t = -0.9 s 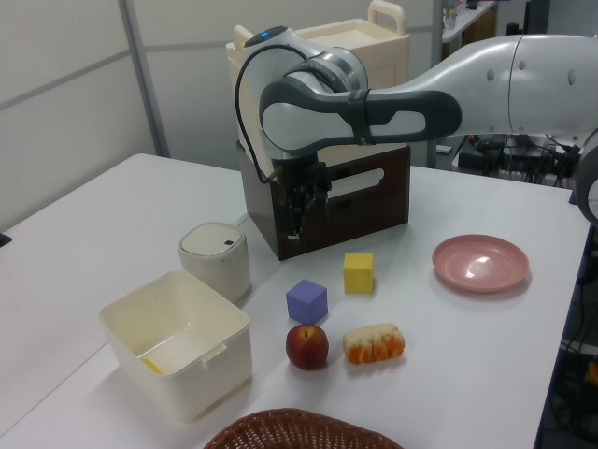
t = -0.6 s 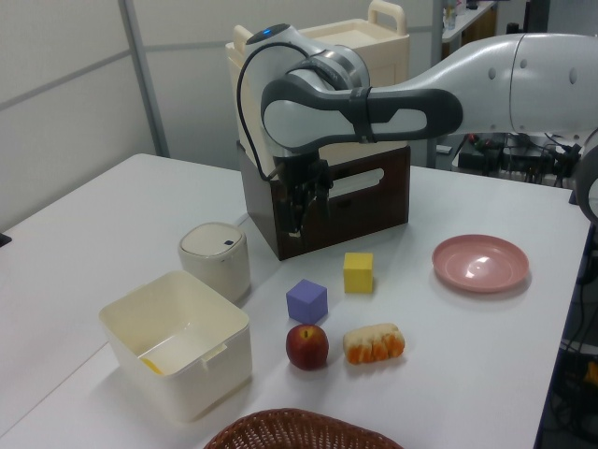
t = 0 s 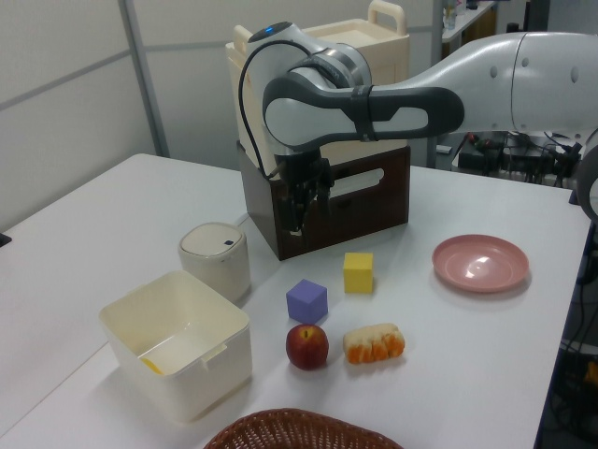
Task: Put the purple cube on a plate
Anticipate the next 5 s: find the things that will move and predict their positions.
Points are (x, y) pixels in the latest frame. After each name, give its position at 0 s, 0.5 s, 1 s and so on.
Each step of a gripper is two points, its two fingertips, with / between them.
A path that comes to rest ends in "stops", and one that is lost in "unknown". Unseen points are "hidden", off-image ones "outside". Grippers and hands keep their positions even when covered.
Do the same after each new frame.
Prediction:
purple cube: (306, 302) (306, 302) (306, 302) (306, 302) (306, 302) (306, 302) (306, 302) (306, 302) (305, 302) (352, 255) (422, 228)
gripper: (325, 215)/(303, 242) (324, 215)/(303, 243) (324, 215)/(303, 243) (325, 217)/(304, 244) (315, 228)/(294, 256) (317, 244)/(295, 270) (319, 255)/(297, 280) (316, 272)/(295, 297) (313, 291)/(300, 307) (352, 245)/(340, 261) (433, 212)/(424, 227)

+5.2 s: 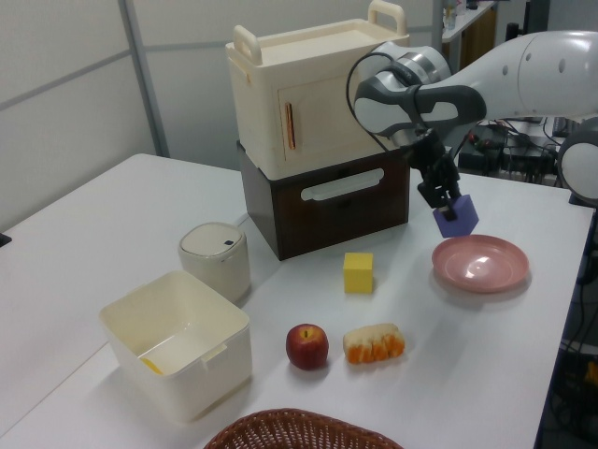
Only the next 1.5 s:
purple cube: (456, 216) (478, 251) (491, 266) (491, 266)
gripper: (458, 207)/(450, 220) (469, 204)/(459, 223) (455, 198)/(445, 221) (416, 197)/(402, 220)

